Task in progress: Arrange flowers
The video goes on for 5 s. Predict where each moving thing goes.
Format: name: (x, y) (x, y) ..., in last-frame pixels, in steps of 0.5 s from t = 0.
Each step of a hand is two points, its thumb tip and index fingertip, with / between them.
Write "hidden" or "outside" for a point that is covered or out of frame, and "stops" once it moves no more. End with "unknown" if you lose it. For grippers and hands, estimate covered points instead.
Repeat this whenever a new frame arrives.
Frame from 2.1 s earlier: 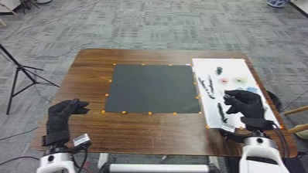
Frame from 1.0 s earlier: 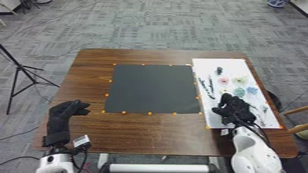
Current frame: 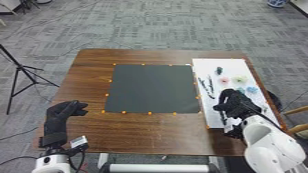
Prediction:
short green leafy stem: (223, 115) (220, 115) (217, 116) (214, 117) (211, 102) (178, 94) (139, 89) (125, 92) (122, 99) (123, 102) (123, 102)
left robot hand: (77, 101)/(88, 104) (78, 102)/(89, 105) (79, 102)/(90, 105) (80, 102)/(91, 106) (79, 103)/(91, 106) (68, 100)/(83, 105) (55, 96)/(74, 102) (57, 95)/(75, 101) (63, 96)/(78, 101) (60, 99)/(75, 104) (59, 102)/(74, 106)
right robot hand: (213, 108)/(220, 103) (213, 111)/(218, 107) (212, 114)/(216, 110) (212, 117)/(214, 113) (208, 101)/(213, 97) (178, 95)/(180, 91) (141, 92)/(140, 88) (126, 94)/(125, 90) (125, 98)/(122, 93) (121, 96)/(118, 92) (119, 101)/(118, 96)

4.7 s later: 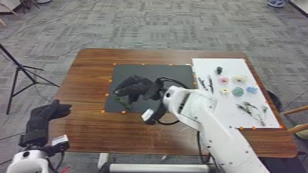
left robot hand: (57, 100)/(72, 106) (60, 103)/(75, 107) (63, 104)/(77, 108) (65, 105)/(79, 109) (66, 105)/(80, 109) (71, 108)/(80, 108) (78, 109)/(87, 108) (81, 110)/(89, 109) (83, 111)/(91, 110) (84, 112)/(93, 111) (85, 112)/(94, 111)
right robot hand: (115, 94)/(114, 91) (122, 105)/(122, 99) (127, 113)/(128, 105) (127, 116)/(127, 110) (118, 121)/(119, 113) (159, 79)/(162, 65) (225, 74)/(231, 62) (239, 95)/(248, 88) (248, 112)/(257, 108) (248, 117)/(254, 112) (245, 111)/(251, 105)

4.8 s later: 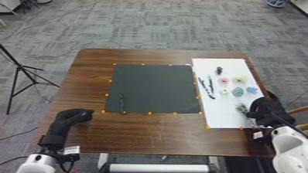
bushy green branched sprig: (248, 114) (247, 114) (246, 113) (244, 110) (230, 98) (190, 83) (159, 80) (155, 87) (151, 93) (148, 99) (148, 102)
left robot hand: (85, 112)/(94, 111) (86, 112)/(95, 111) (87, 112)/(96, 111) (88, 112)/(97, 111) (87, 112)/(97, 111) (75, 103)/(89, 105) (62, 92)/(81, 98) (68, 94)/(84, 99) (73, 97)/(87, 100) (77, 98)/(90, 101) (79, 100)/(91, 102)
right robot hand: (245, 115)/(251, 110) (243, 105)/(251, 99) (242, 102)/(249, 94) (241, 107)/(245, 101) (230, 102)/(233, 97) (188, 87)/(190, 82) (160, 85)/(161, 78) (155, 91)/(157, 84) (150, 97)/(152, 90) (147, 99)/(150, 91) (157, 86)/(160, 83)

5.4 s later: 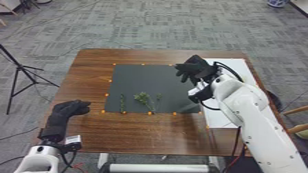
right robot hand: (175, 67)/(177, 74) (169, 86)/(172, 97) (157, 96)/(159, 110) (174, 88)/(180, 95) (192, 80)/(202, 81) (202, 77)/(215, 70) (191, 88)/(202, 77) (194, 87)/(204, 78) (197, 86)/(206, 78) (198, 85)/(203, 78) (199, 82)/(201, 76)

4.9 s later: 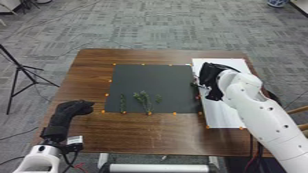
dark forked sprig: (203, 85) (203, 84) (201, 85) (200, 86) (198, 87) (189, 85) (181, 91) (175, 96) (173, 98) (170, 99) (169, 99)
left robot hand: (82, 101)/(94, 103) (83, 101)/(95, 104) (84, 101)/(95, 104) (84, 101)/(95, 104) (84, 101)/(96, 103) (85, 101)/(96, 104) (86, 102)/(98, 104) (87, 103)/(100, 105) stops
right robot hand: (199, 85)/(200, 78) (200, 76)/(205, 69) (199, 78)/(204, 71) (198, 82)/(202, 77) (196, 87)/(199, 83) (186, 86)/(189, 82) (178, 91)/(182, 86) (174, 93)/(178, 89) (172, 93)/(176, 90) (168, 90)/(174, 93) (197, 76)/(201, 72)

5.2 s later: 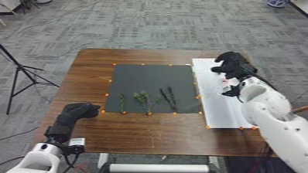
small pale yellow flower: hidden (226, 92) hidden hidden hidden (184, 80) (148, 87) (122, 93) (114, 96) (111, 95) (111, 95)
teal flower: hidden (238, 92) hidden hidden hidden hidden hidden (228, 96) stops
left robot hand: (89, 104)/(100, 107) (89, 104)/(100, 107) (89, 104)/(100, 107) (89, 105)/(100, 107) (77, 103)/(89, 105) (57, 98)/(71, 100) (53, 97)/(71, 100) (52, 96)/(70, 98) (59, 95)/(76, 97) (65, 94)/(81, 96) (68, 93)/(84, 95)
right robot hand: (211, 70)/(215, 61) (228, 85)/(231, 78) (222, 94)/(226, 88) (218, 95)/(222, 89) (206, 91)/(208, 85) (187, 84)/(188, 78) (147, 89)/(147, 83) (121, 95)/(121, 89) (113, 98)/(113, 91) (110, 97)/(109, 90) (110, 95)/(109, 89)

